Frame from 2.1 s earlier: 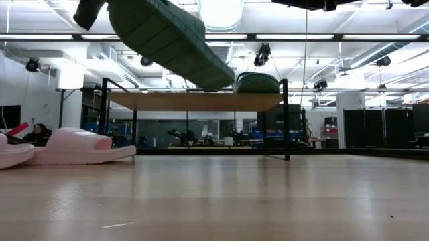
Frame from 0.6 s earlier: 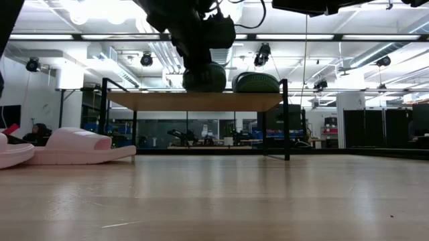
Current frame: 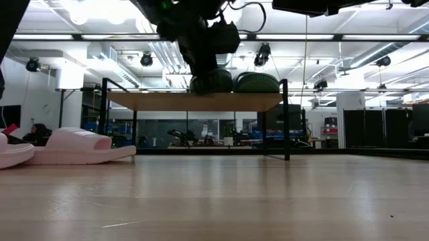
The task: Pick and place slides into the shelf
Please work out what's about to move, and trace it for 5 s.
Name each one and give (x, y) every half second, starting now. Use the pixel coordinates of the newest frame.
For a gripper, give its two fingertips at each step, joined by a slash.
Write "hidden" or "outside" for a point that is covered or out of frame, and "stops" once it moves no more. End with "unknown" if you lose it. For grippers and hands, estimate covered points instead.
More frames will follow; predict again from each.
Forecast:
robot's left gripper: (203, 69)/(203, 69) (207, 74)/(207, 74) (213, 64)/(216, 77) (212, 48)/(215, 62) (188, 54)/(189, 61) (117, 93)/(116, 101) (75, 107)/(78, 116) (90, 106)/(89, 116) (62, 105)/(62, 113) (71, 105)/(80, 98) (54, 129)/(67, 124)

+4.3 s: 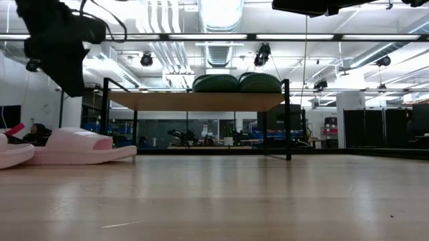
pink slide sandal: (78, 148) (78, 148) (78, 148) (75, 138) (69, 122) (79, 93) (113, 52) (131, 31) (133, 24) (144, 23) (155, 22)
robot's left gripper: (77, 96)/(84, 95) (56, 122)/(69, 116) (59, 132)/(71, 128) (68, 133)/(75, 131) (67, 123)/(67, 123) (90, 60)/(90, 60) (119, 28)/(119, 28) outside outside outside outside
robot's right gripper: (272, 6)/(271, 6) (272, 6)/(271, 6) (272, 6)/(271, 6) (272, 6)/(271, 6) (272, 5)/(271, 6) outside (265, 9)/outside (223, 13)/outside (224, 38)/(219, 20) (218, 25)/(214, 9) (217, 17)/(216, 14)

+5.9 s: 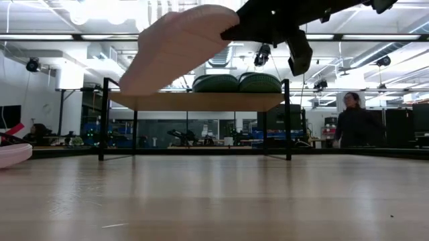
pink slide sandal: (178, 48) (173, 32) (168, 17) (163, 2) hidden hidden hidden hidden hidden hidden hidden
robot's right gripper: (222, 32)/(221, 30) (221, 11)/(221, 9) (225, 6)/(225, 4) outside outside outside outside outside outside outside outside

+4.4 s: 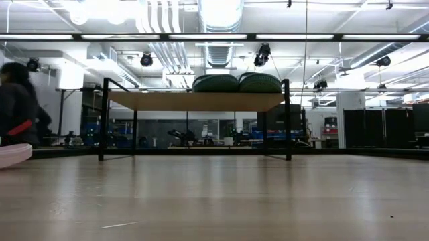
pink slide sandal: hidden hidden hidden (191, 7) (205, 21) (218, 22) (227, 22) (235, 23) (243, 21) (247, 23) (251, 21)
robot's left gripper: outside outside outside outside (174, 17)/(175, 20) (191, 18)/(191, 22) (198, 14)/(198, 18) (202, 15)/(202, 18) (212, 9)/(212, 12) (213, 8)/(213, 11) (211, 3)/(213, 17)
robot's right gripper: outside outside outside outside outside outside outside (240, 9)/(243, 7) (241, 16)/(243, 13) (248, 18)/(248, 18) (250, 14)/(250, 14)

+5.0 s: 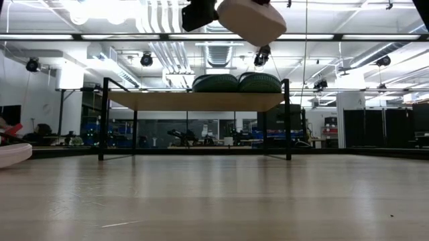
green slide sandal: (215, 83) (215, 83) (215, 83) (215, 83) (215, 83) (215, 83) (216, 83) (216, 83) (221, 83) stops
green slide sandal: (259, 83) (259, 83) (259, 83) (259, 83) (259, 83) (260, 83) (260, 83) (260, 83) (265, 83) (269, 82) (269, 82)
pink slide sandal: (251, 21) (228, 22) (205, 23) (187, 29) (175, 42) (173, 54) (174, 65) (174, 76) (178, 79) (180, 77) (180, 77)
robot's left gripper: (211, 3)/(213, 17) (201, 13)/(201, 21) outside outside outside outside outside outside stops
robot's right gripper: (250, 14)/(250, 14) (243, 12)/(243, 12) (210, 8)/(210, 8) (178, 21)/(178, 21) (173, 34)/(173, 34) (167, 55)/(167, 55) (169, 64)/(169, 64) (172, 67)/(172, 66) (175, 71)/(176, 68) (177, 63)/(179, 59) (182, 66)/(183, 62)

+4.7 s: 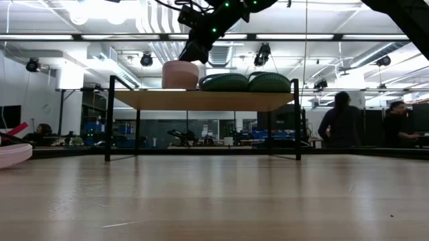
pink slide sandal: (180, 75) (180, 78) (179, 80) (179, 83) (179, 83) (179, 83) (180, 83) (179, 82) (182, 84) stops
robot's left gripper: outside outside (120, 1)/outside (119, 1)/outside (119, 1)/outside (118, 9)/(117, 4) (116, 11)/(115, 6) stops
robot's right gripper: (178, 62)/(179, 58) (182, 68)/(184, 63) (175, 62)/(176, 57) (189, 73)/(189, 68) (184, 74)/(184, 69) (181, 80)/(181, 76) (184, 79)/(184, 79) (181, 75)/(181, 75) (185, 78)/(185, 77) (188, 82)/(189, 76) (186, 60)/(188, 54)

